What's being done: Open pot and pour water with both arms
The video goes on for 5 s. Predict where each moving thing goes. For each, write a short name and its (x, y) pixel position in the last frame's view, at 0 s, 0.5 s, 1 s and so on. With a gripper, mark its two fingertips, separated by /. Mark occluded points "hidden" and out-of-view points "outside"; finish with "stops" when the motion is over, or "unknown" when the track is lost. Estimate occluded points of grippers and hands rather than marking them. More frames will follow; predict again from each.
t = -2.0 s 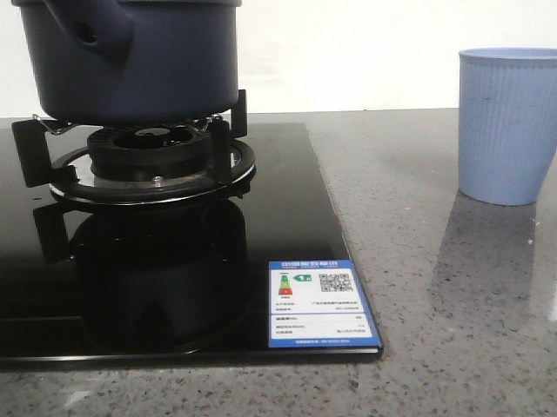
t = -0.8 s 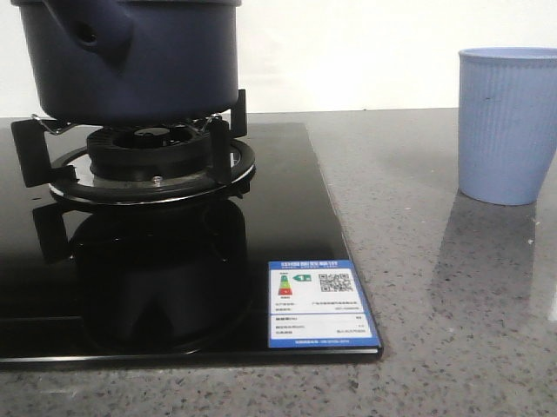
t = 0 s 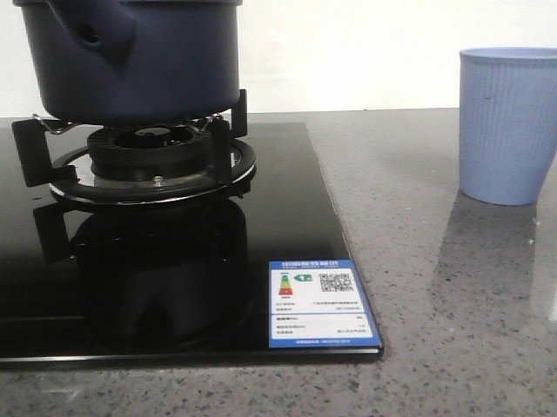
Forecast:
light blue ribbed cup: (508, 125) (508, 125) (508, 125) (508, 125) (508, 125) (508, 125) (508, 125) (508, 125) (508, 125) (508, 125) (499, 111)
right gripper: outside outside outside (555, 75)/(555, 71) (522, 98)/(548, 89) (489, 121)/(538, 106) (460, 144)/(529, 123) (457, 146)/(525, 125) (452, 138)/(523, 120) (460, 136)/(516, 119) (455, 123)/(506, 108)

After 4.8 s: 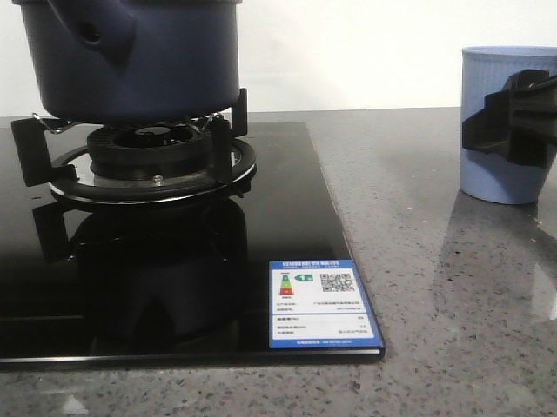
light blue ribbed cup: (508, 125) (489, 95) (465, 58) (436, 2) hidden hidden hidden hidden hidden hidden hidden
right gripper: (464, 136)/(513, 119) (444, 108)/(497, 94) (426, 83)/(483, 73) outside outside outside outside outside outside outside outside

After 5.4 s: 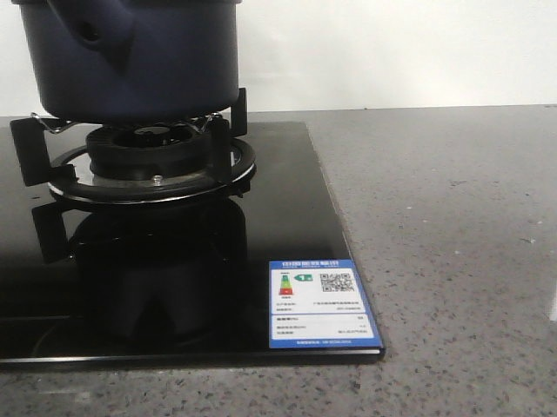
light blue ribbed cup: hidden hidden hidden hidden (442, 0) (466, 3) (467, 41) (455, 76) (439, 94) (435, 112) (439, 112)
right gripper: outside outside outside outside outside (423, 9)/(483, 9) (425, 49)/(483, 49) (413, 89)/(470, 85) (398, 105)/(455, 100) (386, 109)/(453, 104) (390, 98)/(460, 95)

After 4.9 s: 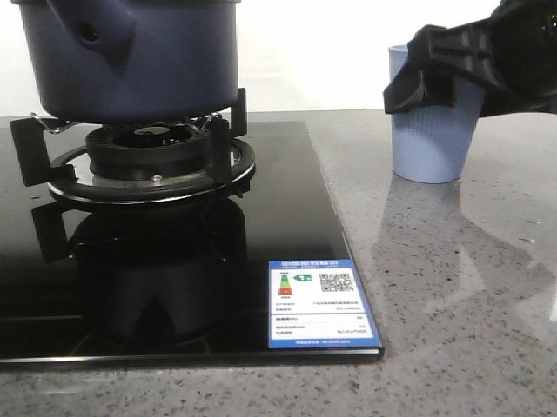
light blue ribbed cup: (437, 113) (449, 109) (442, 112) stops
right gripper: (385, 102)/(456, 98) (411, 80)/(477, 80) (401, 103)/(489, 103) outside outside outside outside outside outside outside outside

